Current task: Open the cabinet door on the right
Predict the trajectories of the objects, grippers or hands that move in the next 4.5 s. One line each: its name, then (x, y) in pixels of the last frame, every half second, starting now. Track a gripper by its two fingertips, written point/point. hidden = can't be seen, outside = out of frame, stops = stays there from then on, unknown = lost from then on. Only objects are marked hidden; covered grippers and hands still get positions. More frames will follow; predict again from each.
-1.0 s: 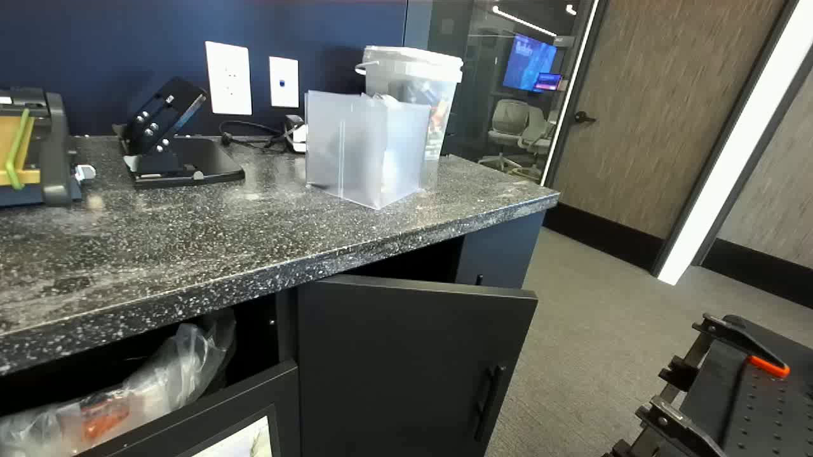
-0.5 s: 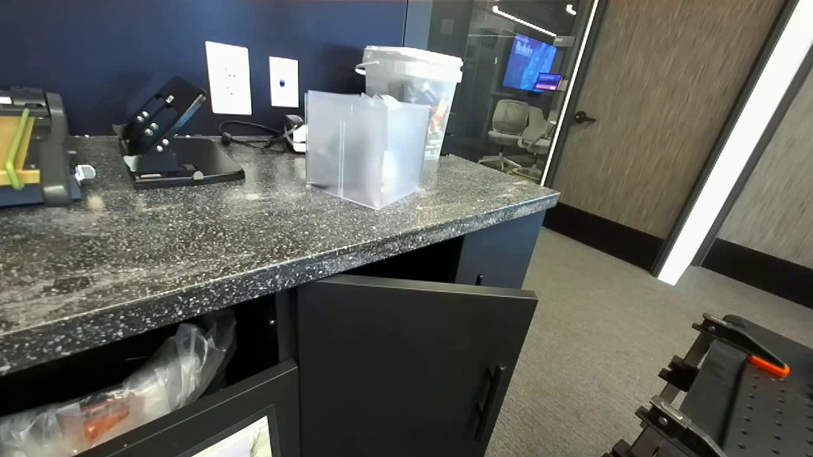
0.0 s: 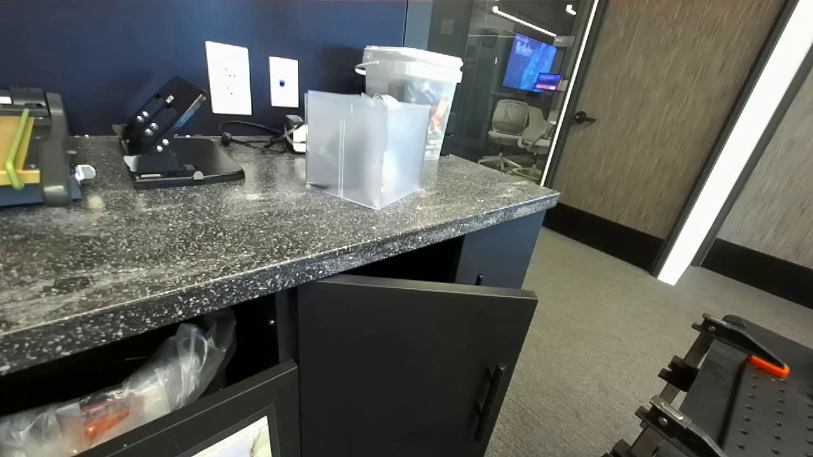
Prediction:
gripper: outside (724, 176)/(722, 173) (633, 222)/(613, 227) (550, 255)/(523, 262) (526, 313)/(501, 328) (500, 313)/(476, 330) (484, 302)/(464, 315) (468, 309)/(461, 313) (466, 310)/(462, 312) (501, 327)/(498, 329)

